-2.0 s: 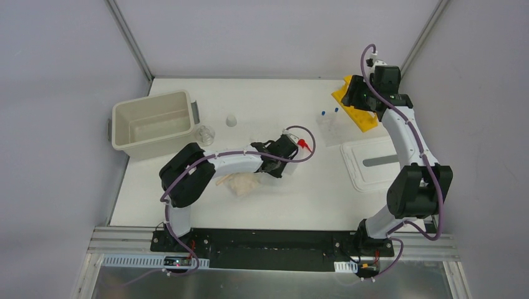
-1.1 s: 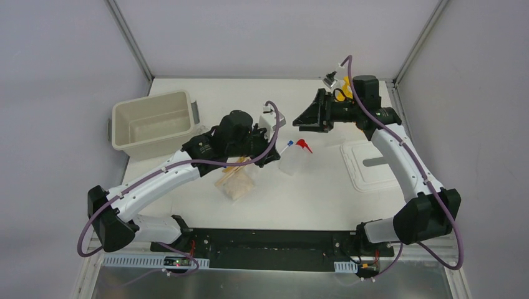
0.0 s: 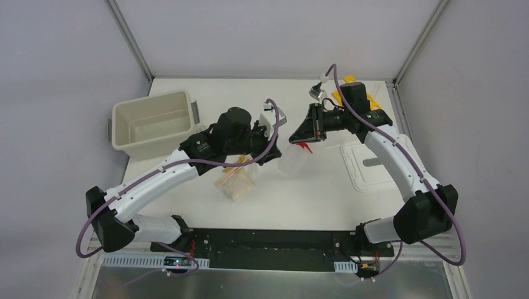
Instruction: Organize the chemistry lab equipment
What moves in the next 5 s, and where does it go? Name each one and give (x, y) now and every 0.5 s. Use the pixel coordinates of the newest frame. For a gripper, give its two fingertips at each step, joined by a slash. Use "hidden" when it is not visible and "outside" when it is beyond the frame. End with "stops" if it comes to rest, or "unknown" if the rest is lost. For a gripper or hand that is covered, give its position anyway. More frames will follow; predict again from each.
blue-capped test tube: (286, 147) (325, 121) (337, 116) hidden hidden hidden (328, 120) stops
robot's left gripper: (280, 151)/(281, 153) (237, 128)/(259, 137) (227, 127)/(249, 132) (225, 127)/(247, 131) (224, 127)/(246, 131) (224, 129)/(246, 133) (223, 131)/(245, 135) (204, 149)/(219, 156) (204, 157)/(211, 163) (207, 153)/(214, 159) (211, 157)/(212, 158)
robot's right gripper: (289, 140)/(290, 141) (323, 116)/(325, 116) (336, 111)/(338, 111) (334, 114)/(336, 114) (329, 114)/(331, 114) (327, 116)/(329, 116) (325, 116)/(331, 116) (326, 106)/(344, 106) (325, 110)/(345, 111) (324, 114)/(343, 115) (323, 116)/(341, 117)

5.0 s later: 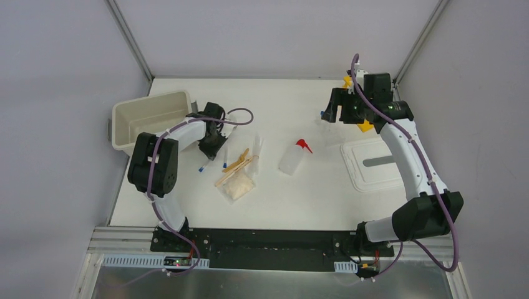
blue-capped test tube: (205, 164) (230, 134) (245, 132) (253, 142) (254, 142) (254, 142) (256, 142) hidden hidden hidden hidden
robot's left gripper: (211, 157)/(213, 158) (230, 118)/(231, 118) (246, 127)/(247, 126) (250, 135)/(250, 134) (251, 136)/(251, 135) (251, 137)/(251, 136) (242, 146)/(253, 123) (229, 129)/(248, 122) stops
robot's right gripper: (323, 117)/(341, 117) (304, 132)/(318, 119) (259, 156)/(265, 139) (253, 151)/(257, 136) (252, 153)/(254, 143) (253, 147)/(254, 143) (263, 143)/(264, 141) (353, 112)/(354, 112) (343, 113)/(344, 113) (341, 116)/(342, 116) (341, 120)/(342, 120)

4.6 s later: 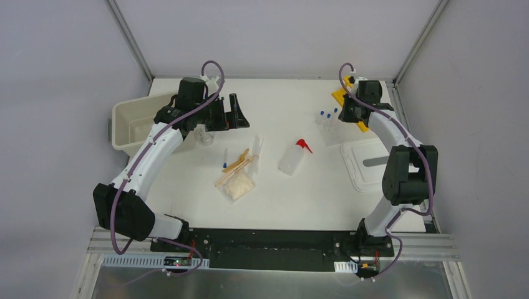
blue-capped test tube: (226, 159) (226, 159) (226, 159) (226, 159) (226, 159) (226, 159) (226, 159) (225, 159) (233, 152) (255, 135) (260, 134)
robot's left gripper: (229, 126)/(249, 124) (228, 126)/(248, 124) (228, 126)/(248, 124) (227, 126)/(248, 125) (225, 128)/(246, 127) (222, 154)/(232, 155) (219, 153)/(225, 155) (223, 152)/(229, 153) (231, 146)/(232, 146) (256, 128)/(257, 128) (259, 131)/(260, 130)
robot's right gripper: (341, 117)/(342, 117) (341, 119)/(342, 119) (340, 117)/(341, 117) (339, 119)/(340, 119) (337, 121)/(341, 121) (335, 108)/(349, 108) (330, 105)/(344, 106) (325, 112)/(339, 110) (312, 121)/(327, 112) (270, 152)/(274, 136) (259, 144)/(261, 133)

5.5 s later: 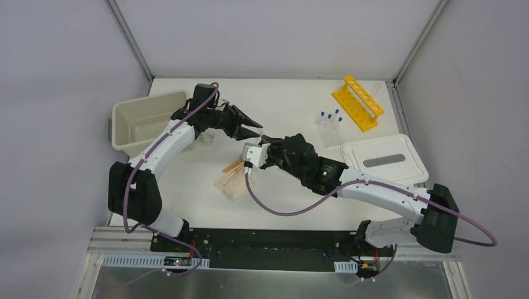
blue-capped test tube: (328, 122) (328, 122) (328, 122) (328, 122) (328, 122) (328, 124) (330, 116) (331, 111) stops
blue-capped test tube: (261, 135) hidden hidden hidden hidden hidden hidden (334, 115) stops
clear test tube rack: (331, 132) (331, 132) (331, 132) (331, 132) (331, 132) (332, 134) (334, 126) (336, 121) stops
robot's left gripper: (259, 133)/(262, 126) (246, 138)/(256, 116) (239, 135)/(254, 121) (234, 138)/(252, 128) (232, 138)/(251, 128) (231, 139)/(250, 129) (230, 139)/(249, 130) (226, 136)/(246, 130) (211, 123)/(229, 135) (211, 118)/(216, 133) (206, 123)/(206, 135)
robot's right gripper: (262, 138)/(262, 137) (305, 119)/(305, 118) (343, 121)/(343, 121) (335, 120)/(336, 120) (335, 121)/(335, 121) (333, 124)/(333, 124) (335, 118)/(336, 118) (333, 109)/(335, 109) (324, 105)/(342, 103) (319, 104)/(339, 102) (319, 110)/(339, 108)

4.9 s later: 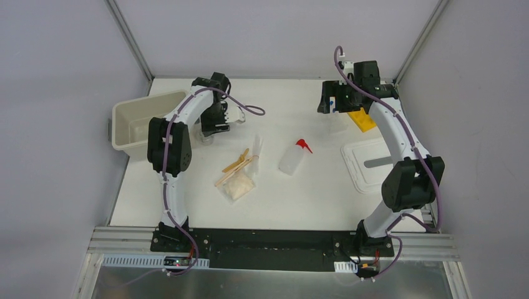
clear test tube rack: (338, 119) (338, 119) (338, 119) (337, 118) (332, 112) stops
clear glass flask: (205, 135) (212, 136) (204, 123) (173, 109) (173, 132) (180, 144) (174, 137) (177, 136) (177, 137) (176, 136) hidden
beige plastic bin: (155, 124) (155, 124) (155, 124) (155, 125) (155, 127) (159, 138) stops
robot's left gripper: (206, 123)/(207, 135) (205, 128)/(205, 132) (222, 115)/(222, 119) (158, 99)/(160, 104) (170, 129)/(172, 133) (174, 140)/(175, 144) (169, 131)/(170, 135) (173, 128)/(176, 136) (167, 119)/(173, 133) (214, 80)/(226, 97) (221, 110)/(235, 118)
robot's right gripper: (319, 110)/(339, 108) (319, 109)/(339, 108) (319, 110)/(339, 108) (319, 115)/(339, 114) (323, 120)/(343, 118) (324, 126)/(344, 123) (318, 133)/(337, 131) (315, 138)/(333, 136) (315, 139)/(333, 136) (315, 138)/(334, 136) (317, 137)/(337, 134)

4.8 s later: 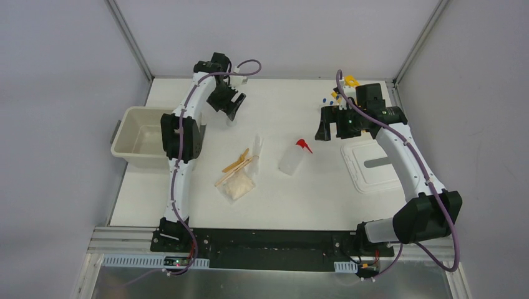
small white cup: (231, 121) (231, 121) (231, 121) hidden (168, 126) (167, 130) (169, 131) (172, 131) (172, 131) hidden hidden
wash bottle with red nozzle: (293, 157) (293, 157) (293, 157) (293, 157) (293, 157) (293, 157) (293, 157) (293, 157) (293, 157) (267, 134) (238, 109)
robot's left gripper: (220, 110)/(234, 119) (225, 117)/(236, 123) (229, 120)/(235, 123) (185, 89)/(193, 92) (166, 125)/(174, 125) (165, 129)/(173, 130) (164, 130)/(180, 133) (208, 90)/(226, 101) (280, 142)/(297, 152) (289, 155)/(300, 161) (243, 112)/(250, 119)
robot's right gripper: (316, 137)/(337, 134) (317, 138)/(337, 135) (317, 138)/(337, 136) (315, 138)/(335, 136) (315, 138)/(335, 136) (315, 139)/(335, 136) (316, 140)/(336, 137) (321, 137)/(342, 136) (340, 132)/(363, 136) (342, 134)/(365, 137) (338, 132)/(359, 137)

